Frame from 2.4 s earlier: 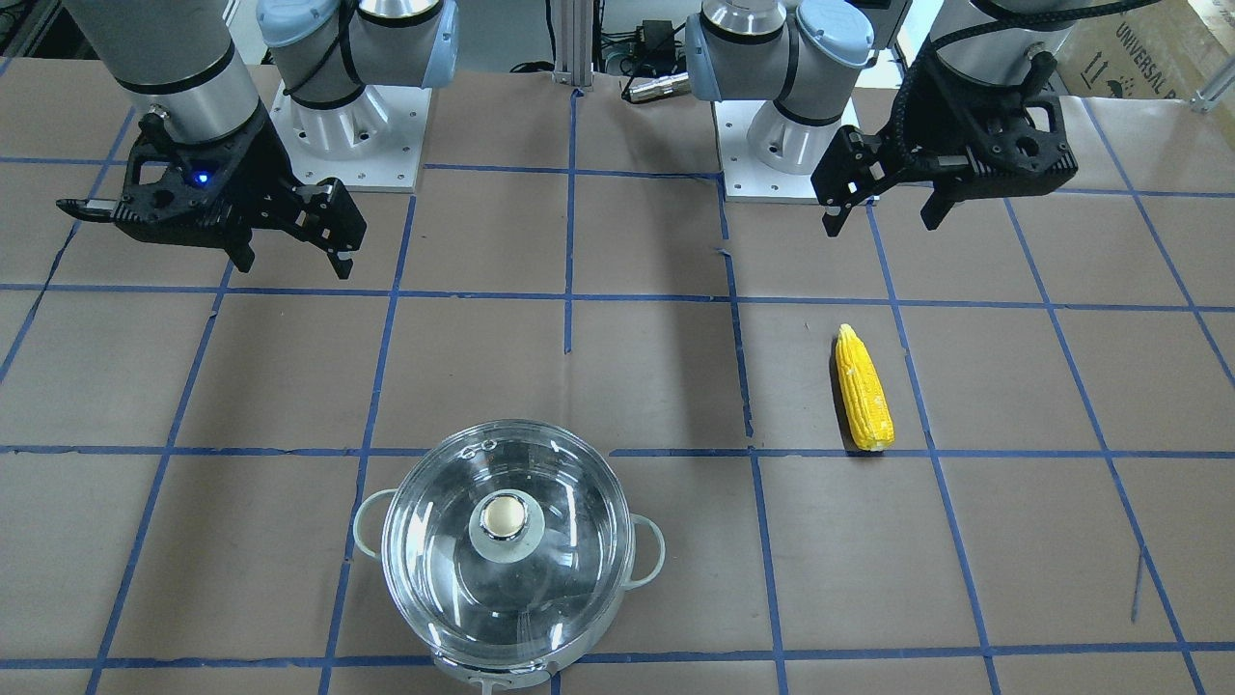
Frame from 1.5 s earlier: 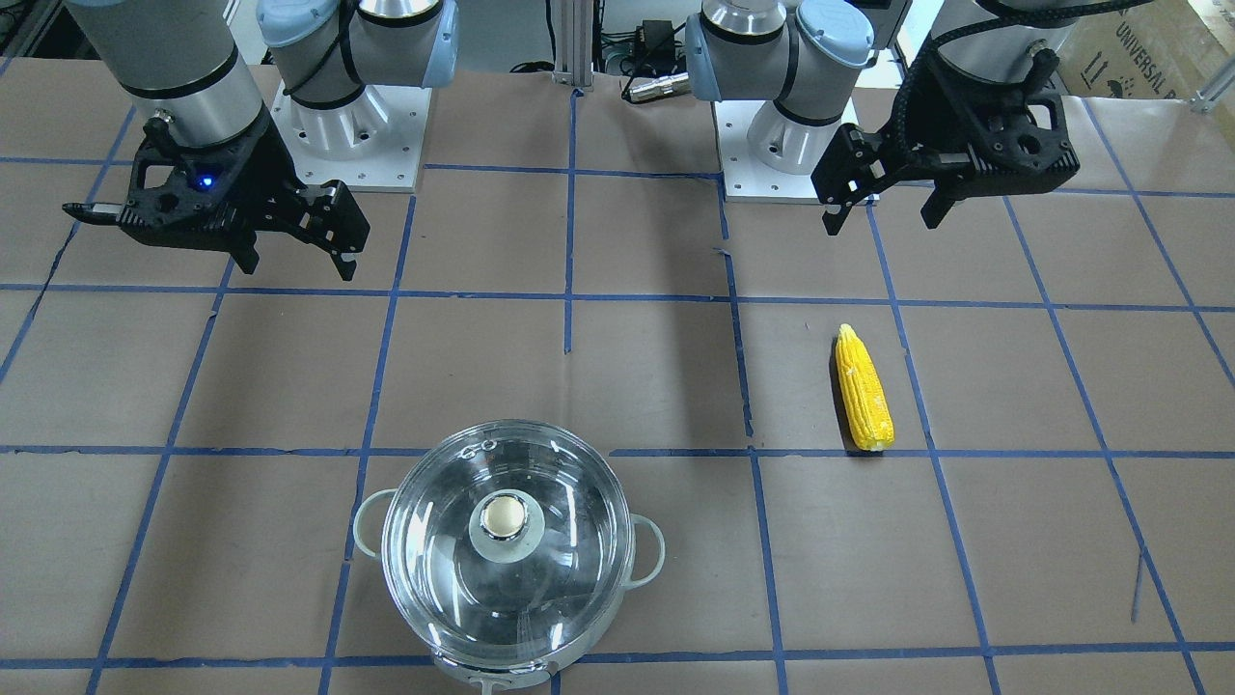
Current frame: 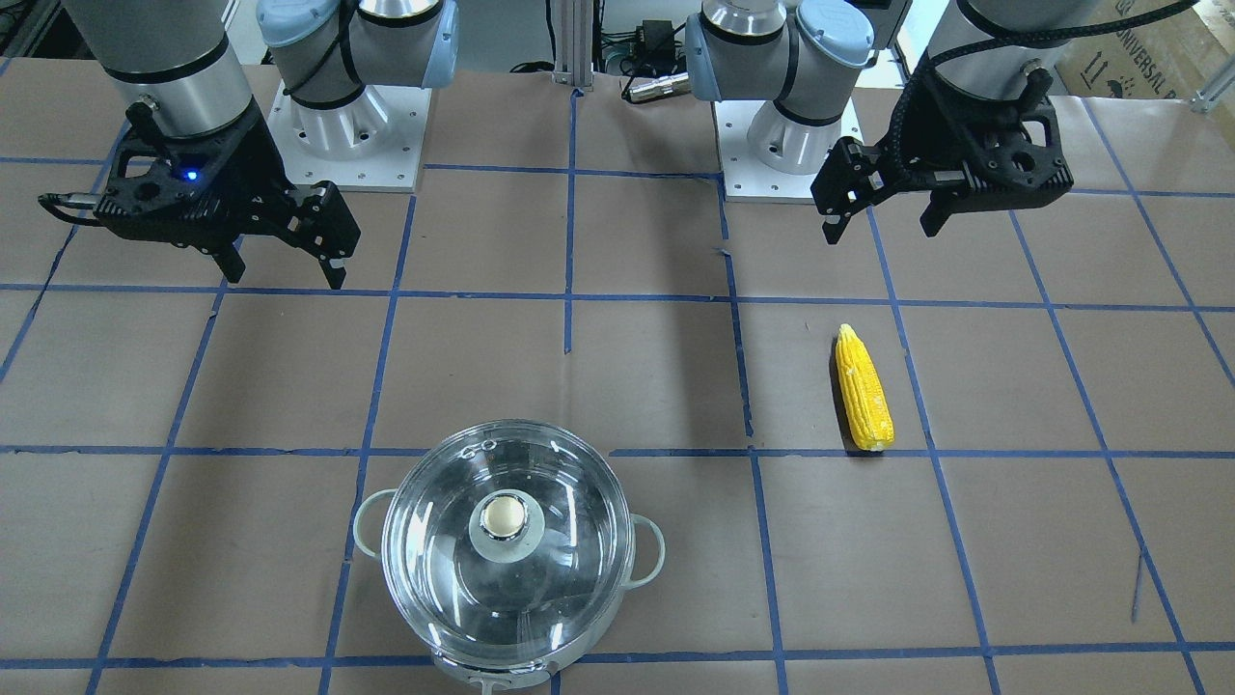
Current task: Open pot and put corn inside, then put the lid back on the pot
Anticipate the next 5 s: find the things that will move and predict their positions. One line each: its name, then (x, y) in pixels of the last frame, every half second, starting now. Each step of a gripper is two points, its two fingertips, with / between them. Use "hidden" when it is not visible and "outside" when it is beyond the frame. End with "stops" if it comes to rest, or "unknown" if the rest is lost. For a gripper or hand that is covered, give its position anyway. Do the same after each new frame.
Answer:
robot's right gripper: (341, 287)/(248, 280) (348, 289)/(259, 279) (336, 292)/(243, 279) (420, 328)/(318, 323) (524, 431)/(428, 435) (542, 498)/(457, 503) (542, 508)/(460, 513) (545, 518)/(460, 524) stops

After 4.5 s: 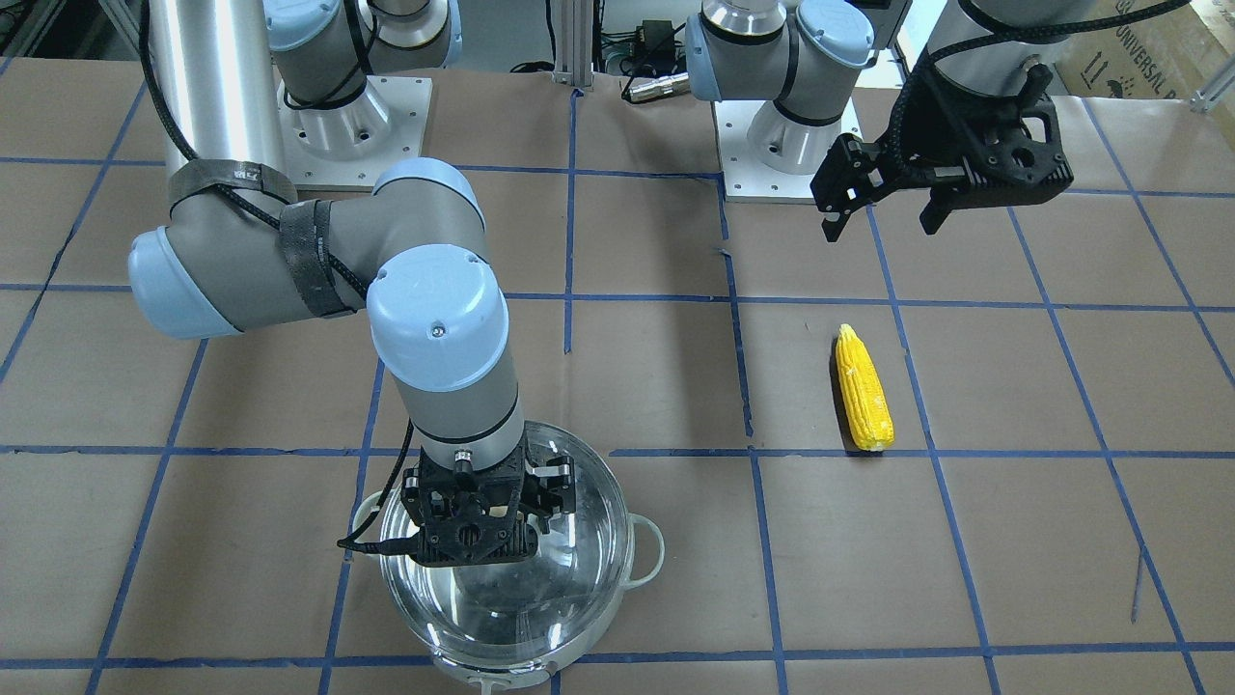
glass pot lid with knob: (507, 543) (507, 543) (507, 543) (507, 542) (504, 538) (502, 535) (502, 537) (502, 537) (502, 537) (499, 531) (492, 515)
robot's right gripper: (541, 528)/(467, 532) (546, 527)/(463, 532) (546, 528)/(461, 533) (540, 520)/(466, 525) (527, 509)/(477, 512) (525, 506)/(477, 509) (540, 508)/(463, 512) (542, 517)/(461, 521) (541, 518)/(464, 522) (526, 512)/(477, 514) (522, 493)/(470, 496)

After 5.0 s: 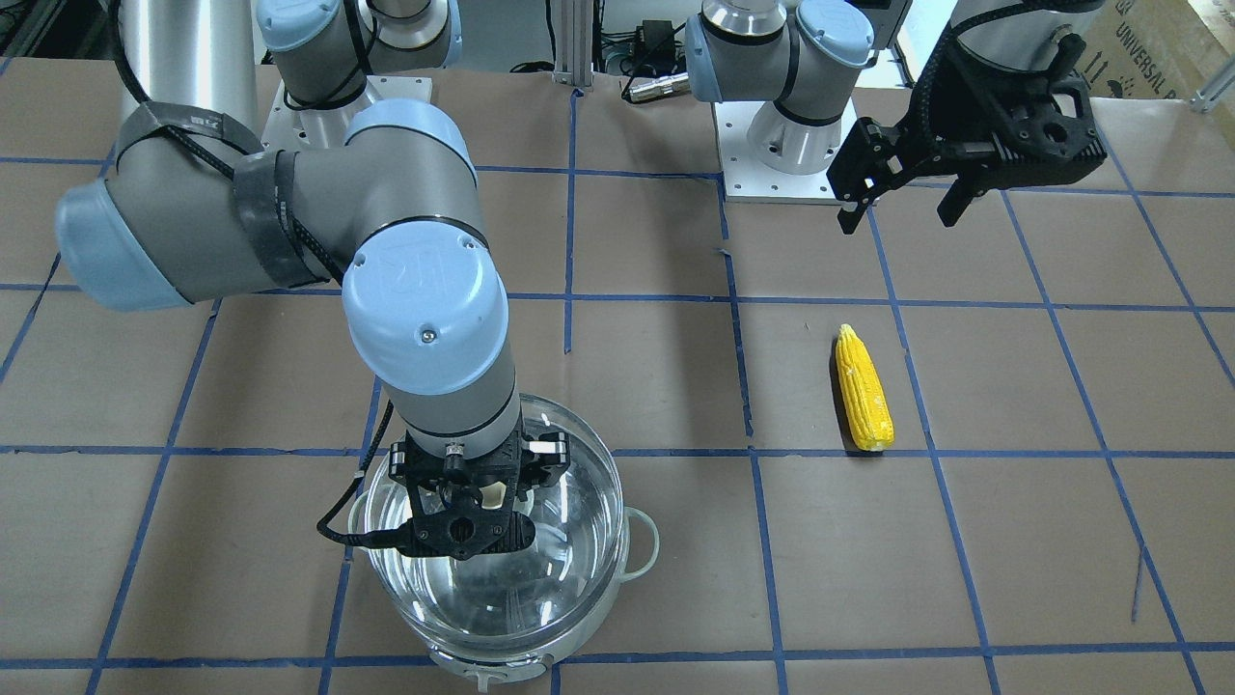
glass pot lid with knob: (492, 515) (462, 463) (429, 418) (391, 386) (353, 353) (325, 337) (314, 344) (303, 351) (282, 352) (255, 353) (183, 345)
yellow corn cob: (863, 388) (863, 388) (863, 388) (863, 388) (863, 388) (864, 391) (868, 399) (872, 407) (759, 460) (644, 511) (544, 539)
robot's left gripper: (939, 220)/(848, 227) (941, 226)/(852, 232) (958, 273)/(880, 277) (934, 349)/(866, 351) (906, 383)/(844, 386) (891, 404)/(836, 407) (879, 413)/(851, 414) (878, 439)/(856, 440) (798, 493)/(772, 495) (638, 548)/(610, 548) (561, 559)/(535, 559)
robot's right gripper: (522, 494)/(471, 496) (501, 444)/(446, 445) (456, 378)/(396, 380) (429, 358)/(372, 360) (384, 319)/(330, 320) (342, 311)/(293, 311) (331, 322)/(284, 321) (324, 328)/(276, 327) (315, 328)/(266, 328) (266, 325)/(216, 322) (205, 320)/(154, 314)

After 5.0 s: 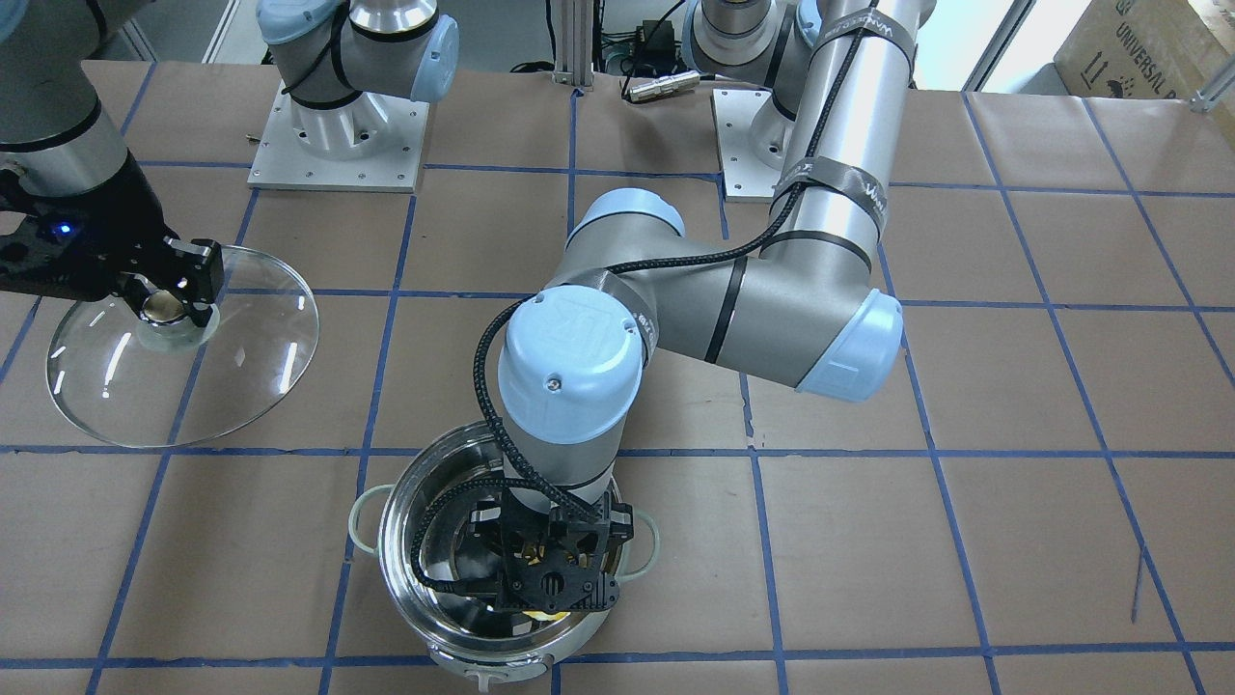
glass pot lid with knob: (183, 346) (182, 341) (191, 341) (276, 368) (361, 395) (422, 424) (449, 456) (477, 487) (485, 500) stops
yellow corn cob: (544, 539) (528, 546) (512, 552) (501, 552) (491, 552) stops
robot's left gripper: (562, 559)/(536, 559) (553, 560)/(505, 559) (618, 545)/(524, 544) (786, 439)/(685, 439) (934, 268)/(839, 265) (960, 223)/(865, 222) (970, 241)/(870, 238) (955, 247)/(855, 241) stops
robot's right gripper: (205, 320)/(155, 314) (193, 320)/(143, 312) (202, 312)/(152, 305) (242, 306)/(192, 302) (341, 341)/(289, 343) (472, 401)/(421, 408) (514, 441)/(464, 451) (512, 471)/(463, 480) (510, 481)/(461, 490) stops

